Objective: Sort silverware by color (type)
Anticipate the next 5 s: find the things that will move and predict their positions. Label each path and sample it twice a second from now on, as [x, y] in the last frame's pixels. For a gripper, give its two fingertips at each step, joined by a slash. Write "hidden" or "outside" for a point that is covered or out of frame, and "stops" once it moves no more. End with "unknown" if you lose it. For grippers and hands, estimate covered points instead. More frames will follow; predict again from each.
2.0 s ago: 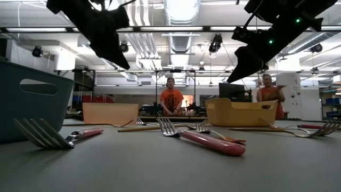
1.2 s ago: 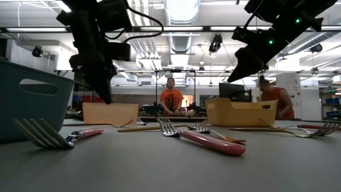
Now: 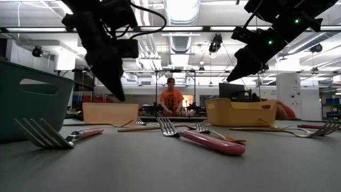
robot's left gripper: [124, 101]/[124, 101] [143, 88]/[143, 88] [156, 70]/[156, 70] [151, 64]/[151, 64] [146, 50]/[146, 50] [155, 22]/[155, 22] [158, 19]/[158, 19] [156, 21]/[156, 21] [156, 25]/[156, 25] [158, 24]/[158, 24] [180, 29]/[180, 29]
robot's right gripper: [228, 81]/[229, 80] [228, 82]/[229, 81] [231, 85]/[231, 85] [227, 81]/[228, 81] [214, 61]/[215, 62] [214, 50]/[215, 52] [210, 52]/[211, 55] [218, 79]/[218, 80] [252, 98]/[251, 97] [259, 106]/[257, 105] [240, 84]/[239, 82]

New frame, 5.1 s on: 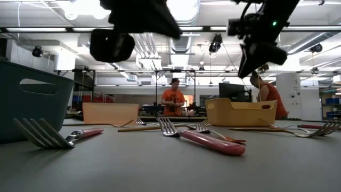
fork with thick pink handle: [198, 138] [198, 138] [198, 138] [198, 138] [198, 138] [198, 138] [197, 137] [196, 137] [176, 137] [163, 138] [161, 138]
robot's left gripper: [178, 40]/[178, 40] [179, 58]/[179, 58] [171, 82]/[172, 81] [155, 110]/[160, 111] [186, 106]/[191, 107] [178, 115]/[185, 115] [169, 129]/[187, 130] [178, 128]/[194, 129] [147, 118]/[160, 122] [152, 127]/[166, 131] [154, 132]/[166, 136]
robot's right gripper: [242, 77]/[241, 76] [241, 44]/[241, 44] [239, 42]/[239, 41] [240, 42]/[240, 42] stops

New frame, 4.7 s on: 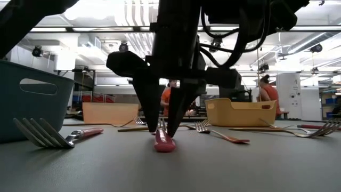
fork with thick pink handle: [164, 138] [159, 138] [150, 122] [152, 73] [125, 33] [62, 43] [9, 52] [6, 70] [5, 85] hidden hidden
robot's left gripper: [153, 130]/[167, 135] [157, 134]/[165, 137] [158, 132]/[160, 133] [165, 75]/[167, 75] [142, 11]/[142, 11] [62, 40]/[61, 40] [10, 56]/[8, 55] [2, 67]/outside outside outside outside
robot's right gripper: [241, 44]/[241, 43] [241, 44]/[241, 44] [241, 44]/[241, 44] [241, 44]/[241, 44] [238, 40]/[237, 40] [227, 30]/[228, 30] [223, 49]/[224, 50] [218, 61]/[219, 62] [217, 60]/[218, 61] [219, 64]/[220, 65] [218, 64]/[220, 64]

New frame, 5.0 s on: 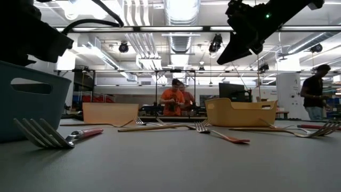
teal plastic basket: [30, 101] [36, 101] stops
robot's left gripper: outside outside outside outside outside [6, 86]/outside [85, 38]/[80, 37] [119, 27]/[118, 26] [131, 43]/[132, 43] [137, 50]/[138, 50] [137, 50]/[138, 50]
robot's right gripper: [218, 64]/[220, 64] [218, 66]/[219, 66] [218, 66]/[220, 66] [218, 66]/[219, 66] [218, 66]/[220, 66] [218, 66]/[220, 66] [211, 53]/[213, 53] [204, 34]/[205, 36] [215, 47]/[217, 48] [213, 50]/[215, 50] [201, 55]/[202, 56]

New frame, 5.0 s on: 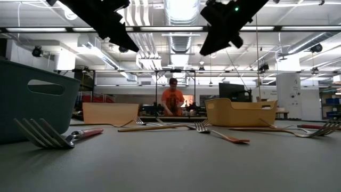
fork with slim pink handle: [175, 125] [175, 125] [175, 125] [175, 125] [175, 125] [175, 125] [175, 125] [175, 125] [174, 120] [167, 94] [162, 66]
robot's left gripper: [137, 50]/[138, 50] [136, 48]/[138, 48] [134, 45]/[136, 45] [131, 43]/[133, 42] [130, 44]/[132, 43] [130, 44]/[132, 43] [129, 43]/[130, 44] [129, 43]/[130, 44] [129, 43]/[130, 44] [130, 43]/[131, 43] [132, 30]/[133, 28]
robot's right gripper: [201, 55]/[202, 56] [180, 70]/[182, 70] [173, 96]/[172, 95] [170, 108]/[171, 108] [174, 117]/[174, 116] [176, 114]/[176, 114] [175, 116]/[175, 116] [174, 121]/[176, 119] [176, 131]/[176, 130] [170, 106]/[170, 106] [161, 62]/[161, 62]

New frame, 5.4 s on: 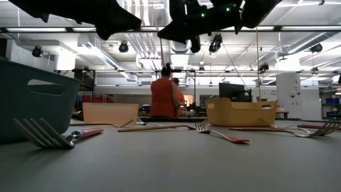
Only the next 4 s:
fork with slim pink handle: [161, 41] [160, 33] [159, 29] [158, 28] [156, 26] [153, 22] [159, 15] [157, 19] [158, 20]
robot's left gripper: [141, 27]/[142, 24] [149, 40]/[152, 36] [166, 44]/[172, 41] [168, 44]/[168, 44] [168, 45]/[168, 45] [155, 33]/[155, 33] [157, 21]/[157, 21] [153, 25]/[153, 25] [155, 24]/[155, 24]
robot's right gripper: [159, 36]/[159, 37] [158, 27]/[158, 27] [158, 23]/[158, 23] [158, 22]/[158, 22] [156, 25]/[159, 28] [159, 4]/[162, 11] [162, 6]/[162, 6] [192, 8]/[193, 16] [187, 16]/[189, 29]

